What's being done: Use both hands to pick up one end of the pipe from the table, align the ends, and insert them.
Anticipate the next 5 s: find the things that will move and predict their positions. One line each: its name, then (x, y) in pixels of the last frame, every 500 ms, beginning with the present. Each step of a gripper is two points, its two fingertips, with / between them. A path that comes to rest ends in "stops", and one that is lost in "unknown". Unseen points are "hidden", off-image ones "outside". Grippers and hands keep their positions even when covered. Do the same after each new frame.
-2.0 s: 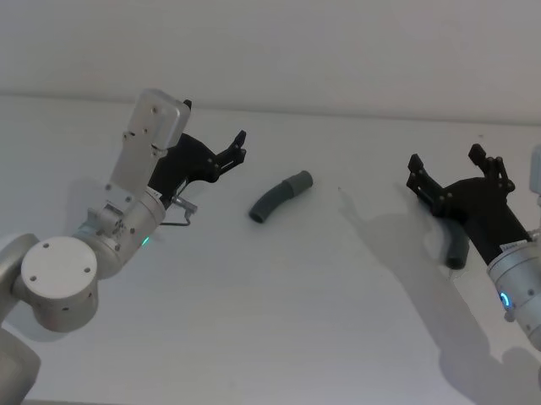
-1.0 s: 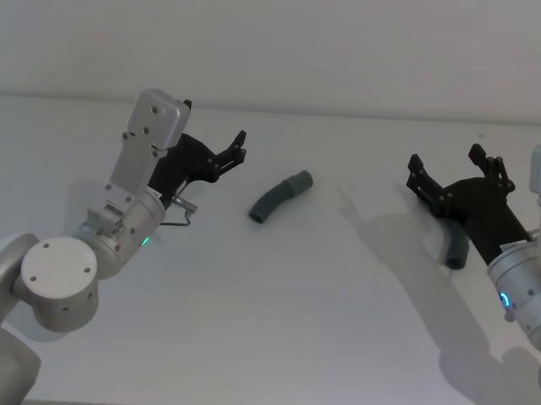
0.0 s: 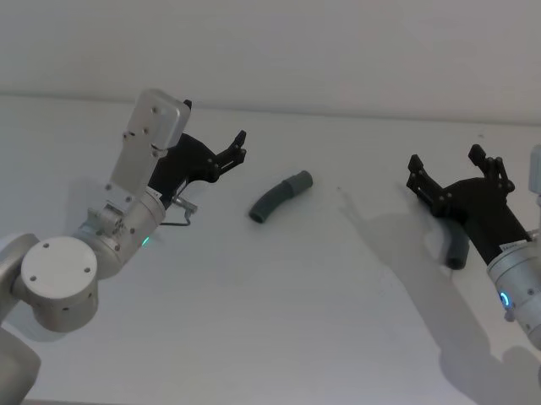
robot's left gripper: (191, 104)/(243, 135) (206, 113)/(254, 148) (228, 122)/(269, 159) (244, 129)/(281, 167) (256, 139)/(290, 177) (259, 143)/(293, 180) (262, 152)/(296, 187) (267, 155)/(300, 188) (274, 159)/(307, 191) (280, 164)/(313, 196) (281, 166)/(314, 197)
robot's right gripper: (413, 158)/(472, 146) (411, 180)/(467, 166) (418, 193)/(473, 177) (427, 191)/(482, 178) (430, 199)/(481, 192) (429, 202)/(479, 196) stops

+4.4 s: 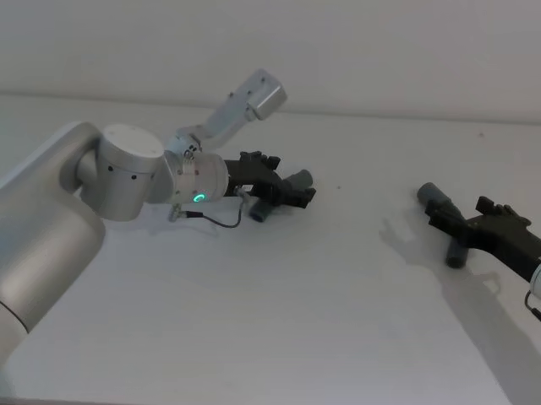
robot's left gripper: (279, 163)/(312, 195) (281, 166)/(314, 197) (281, 168)/(314, 199) (283, 170)/(315, 201) (288, 174)/(312, 198) (294, 180)/(305, 192) stops
robot's right gripper: (429, 203)/(479, 198) (429, 203)/(479, 198) (429, 203)/(479, 198) (429, 203)/(479, 198) (429, 203)/(479, 198) (429, 203)/(479, 198) (428, 206)/(478, 199) (424, 212)/(474, 201) (429, 212)/(478, 203) (429, 215)/(477, 205) (422, 217)/(469, 207)

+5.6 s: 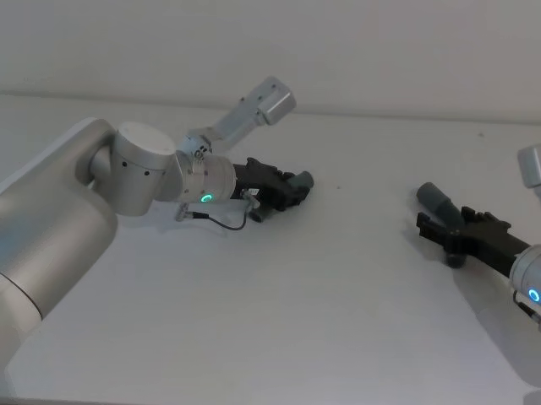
gray hose with white connector: (288, 192) (288, 192) (288, 192) (288, 192) (289, 192) (291, 192) (299, 187) (312, 179) (316, 180) (318, 196) (321, 213)
gray hose with wide socket: (447, 223) (441, 222) (440, 221) (440, 221) (439, 221) (439, 221) (441, 214) (449, 203) (455, 205) (453, 226) (449, 247)
robot's left gripper: (294, 180)/(305, 192) (294, 180)/(305, 192) (294, 180)/(305, 192) (294, 180)/(305, 192) (294, 180)/(305, 192) (294, 180)/(305, 192) (303, 178)/(315, 190) (321, 165)/(331, 179) (330, 170)/(337, 186) (336, 188)/(339, 206) (341, 209)/(341, 228)
robot's right gripper: (419, 217)/(462, 208) (428, 215)/(450, 210) (436, 214)/(444, 213) (436, 214)/(444, 213) (436, 214)/(444, 213) (436, 214)/(444, 213) (436, 209)/(445, 207) (444, 191)/(453, 187) (448, 198)/(455, 193) (447, 222)/(452, 213) (441, 250)/(444, 239)

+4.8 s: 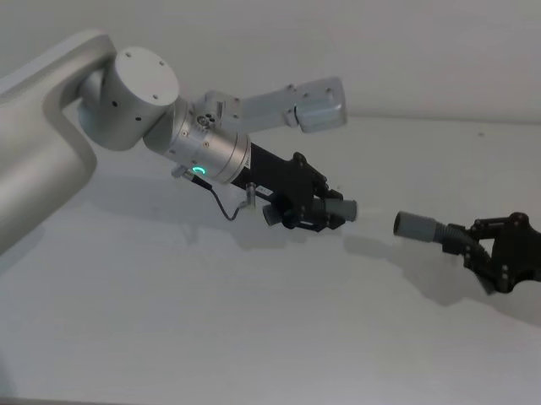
gray hose with white connector: (320, 210) (321, 218) (323, 223) (325, 223) (326, 223) (326, 223) (326, 223) (326, 223) (327, 224) stops
gray hose with wide socket: (450, 243) (449, 252) (447, 260) (444, 258) (443, 257) (445, 251) stops
robot's left gripper: (340, 203)/(340, 222) (341, 215)/(341, 234) (342, 217)/(341, 237) (345, 217)/(344, 236) (347, 217)/(345, 236) (347, 216)/(346, 236) (347, 216)/(346, 236) stops
robot's right gripper: (443, 241)/(446, 231) (441, 258)/(443, 247) (441, 258)/(443, 248) (437, 257)/(440, 247) (436, 257)/(439, 246) (439, 250)/(441, 240) stops

